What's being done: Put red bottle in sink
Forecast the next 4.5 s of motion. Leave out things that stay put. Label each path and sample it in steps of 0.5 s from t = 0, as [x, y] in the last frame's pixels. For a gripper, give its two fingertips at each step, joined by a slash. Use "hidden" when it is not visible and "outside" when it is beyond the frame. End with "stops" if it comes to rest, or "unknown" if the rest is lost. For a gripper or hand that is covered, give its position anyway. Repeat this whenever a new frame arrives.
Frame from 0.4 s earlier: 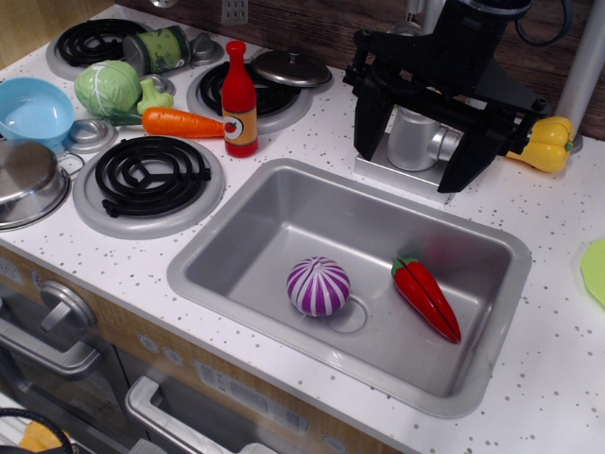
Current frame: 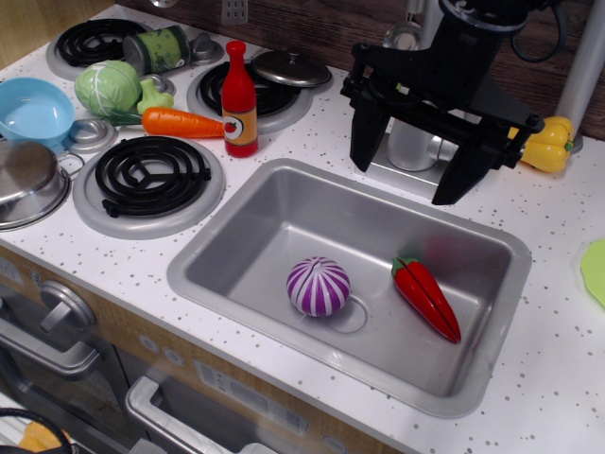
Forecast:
red bottle: [239, 104] [239, 104] [239, 104] [239, 104] [239, 104] [239, 104] [238, 103] [255, 117] [283, 141] [330, 189]
black gripper: [361, 170]/[439, 203] [301, 137]/[370, 166] [242, 103]/[302, 128] [195, 74]/[248, 95] [202, 61]/[251, 83] [207, 66]/[246, 89] [219, 67]/[242, 82] [242, 80]/[261, 90] [271, 100]/[295, 110] [316, 143]/[346, 154]

